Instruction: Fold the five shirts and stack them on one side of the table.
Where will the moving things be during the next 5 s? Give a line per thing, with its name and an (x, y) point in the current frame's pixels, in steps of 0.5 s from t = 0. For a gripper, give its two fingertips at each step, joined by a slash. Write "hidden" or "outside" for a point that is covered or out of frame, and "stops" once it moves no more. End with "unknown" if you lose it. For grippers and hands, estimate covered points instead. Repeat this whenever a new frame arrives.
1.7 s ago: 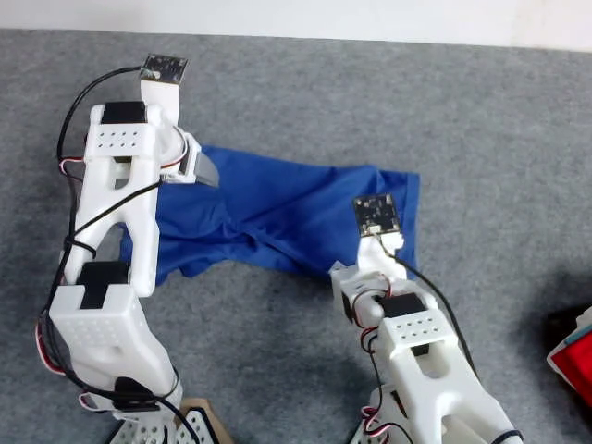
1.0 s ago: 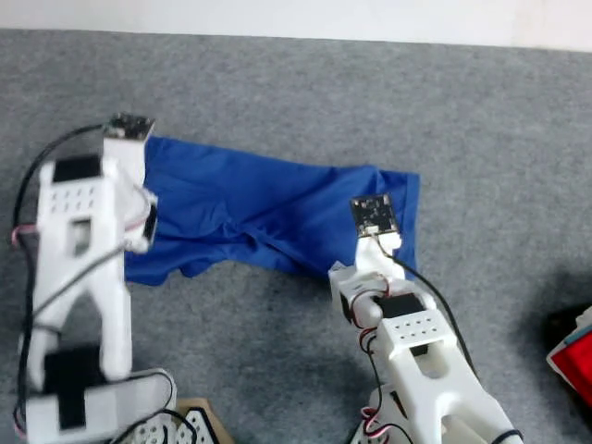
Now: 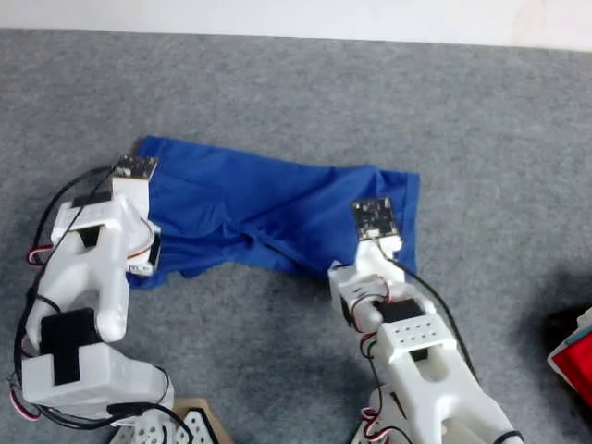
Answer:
left gripper: (126, 262)/(139, 260) (121, 252)/(132, 250) (116, 242)/(124, 241) (117, 258)/(134, 255) (118, 274)/(139, 272) (123, 280)/(139, 278) (124, 264)/(137, 262) (116, 239)/(129, 237) (111, 259)/(128, 255) (113, 287)/(138, 285) (111, 297)/(142, 295)

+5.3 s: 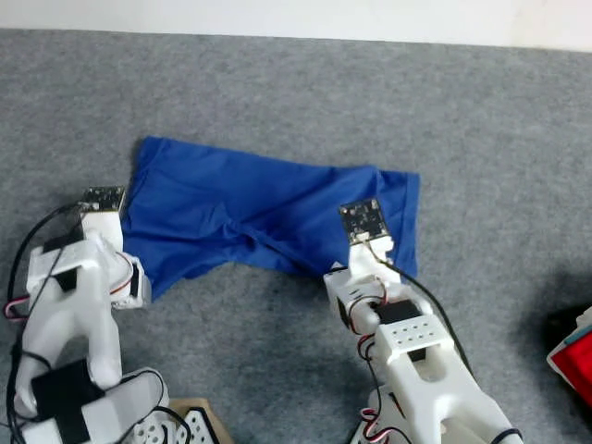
blue shirt: (271, 221) (271, 221) (275, 218) (280, 214) stops
left gripper: (115, 297)/(145, 296) (132, 290)/(142, 289) (147, 252)/(156, 251) (161, 214)/(170, 212) (168, 195)/(177, 193) (162, 204)/(173, 202) (157, 213)/(168, 211) (176, 231)/(188, 230) (197, 237)/(207, 237) (201, 209)/(211, 209) (188, 196)/(198, 196)

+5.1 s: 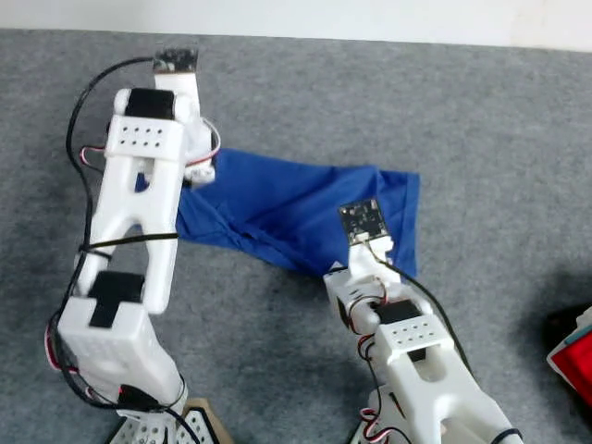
left gripper: (185, 194)/(195, 194) (190, 203)/(200, 203) (195, 212)/(204, 212) (199, 207)/(208, 207) (200, 188)/(209, 188) (199, 203)/(208, 203) (197, 217)/(207, 217) (205, 214)/(214, 214) (218, 200)/(227, 200) (210, 192)/(219, 191) (189, 188)/(198, 187)
right gripper: (364, 277)/(336, 279) (364, 277)/(336, 279) (364, 277)/(336, 279) (364, 277)/(336, 279) (364, 277)/(336, 279) (364, 277)/(335, 279) (364, 277)/(335, 279) (364, 277)/(335, 279) (364, 277)/(335, 279) (376, 273)/(346, 273) (398, 268)/(364, 261)

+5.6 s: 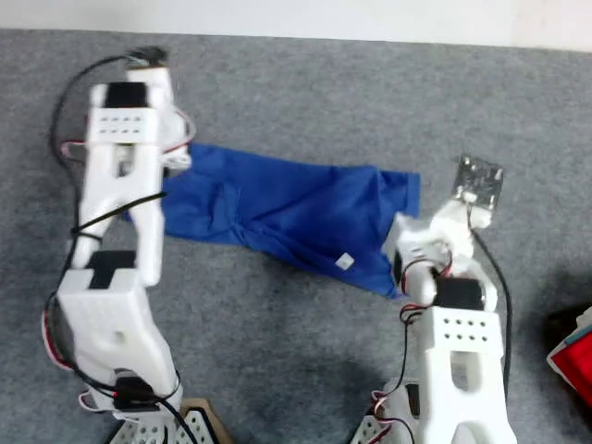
blue shirt: (282, 210) (282, 210) (282, 210) (283, 211) (285, 212) (285, 212) (284, 211) (282, 208) (279, 200) (237, 187) (208, 182)
left gripper: (163, 183)/(172, 181) (162, 197)/(171, 195) (161, 192)/(171, 190) (163, 191)/(172, 190) (164, 191)/(173, 190) (164, 191)/(173, 190) (164, 191)/(173, 190) (144, 190)/(153, 188) (96, 187)/(105, 182) (52, 228)/(59, 222) (43, 249)/(50, 244)
right gripper: (424, 261)/(387, 248) (411, 239)/(374, 229) (395, 227)/(363, 220) (398, 230)/(375, 225) (415, 237)/(386, 231) (418, 241)/(384, 235) (405, 238)/(379, 234) (397, 221)/(385, 220) (403, 191)/(393, 189) (290, 161)/(280, 164) (210, 161)/(202, 167)

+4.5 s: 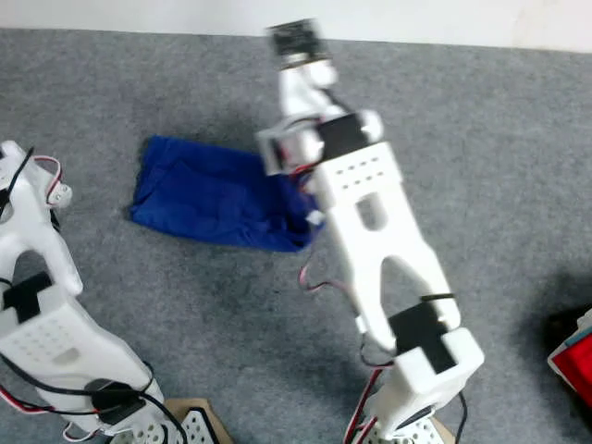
blue shirt: (237, 187) (208, 182) (204, 185) (205, 190) (205, 191) (205, 191) (205, 191) (203, 192) (201, 194) stops
left gripper: (52, 228)/(59, 222) (43, 249)/(50, 244) (44, 250)/(51, 244) (68, 231)/(76, 226) (130, 188)/(139, 185) (201, 171)/(210, 171) (226, 182)/(235, 183) (201, 187)/(211, 187) (176, 192)/(186, 191) (158, 196)/(167, 194) (169, 180)/(178, 179)
right gripper: (290, 161)/(280, 164) (210, 161)/(202, 167) (190, 157)/(173, 168) (249, 133)/(216, 146) (350, 126)/(314, 129) (374, 198)/(342, 201) (375, 247)/(342, 250) (364, 245)/(330, 249) (353, 242)/(319, 247) (329, 239)/(295, 247) (284, 234)/(254, 245)

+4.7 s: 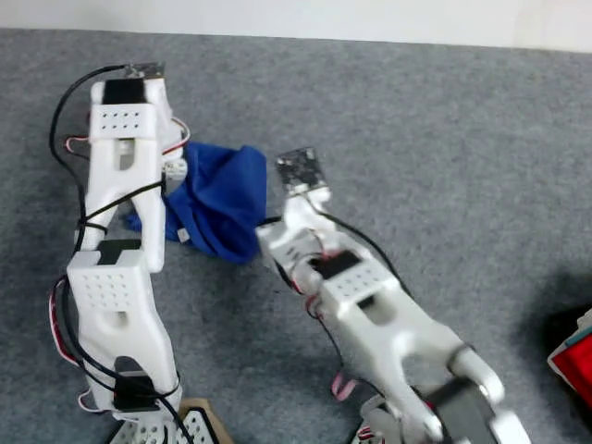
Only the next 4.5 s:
blue shirt: (200, 195) (199, 195) (198, 196) (194, 199) (191, 202) (191, 203) (191, 203) (187, 205) (182, 207) (180, 207)
left gripper: (162, 196)/(171, 194) (174, 170)/(183, 168) (171, 205)/(180, 203) (134, 238)/(143, 236) (119, 206)/(129, 203) (164, 196)/(174, 195) (175, 213)/(184, 212) (143, 239)/(152, 237) (112, 245)/(122, 242) (147, 217)/(156, 216)
right gripper: (298, 237)/(266, 248) (274, 232)/(246, 243) (273, 231)/(244, 242) (273, 231)/(244, 242) (273, 231)/(244, 242) (279, 228)/(250, 239) stops

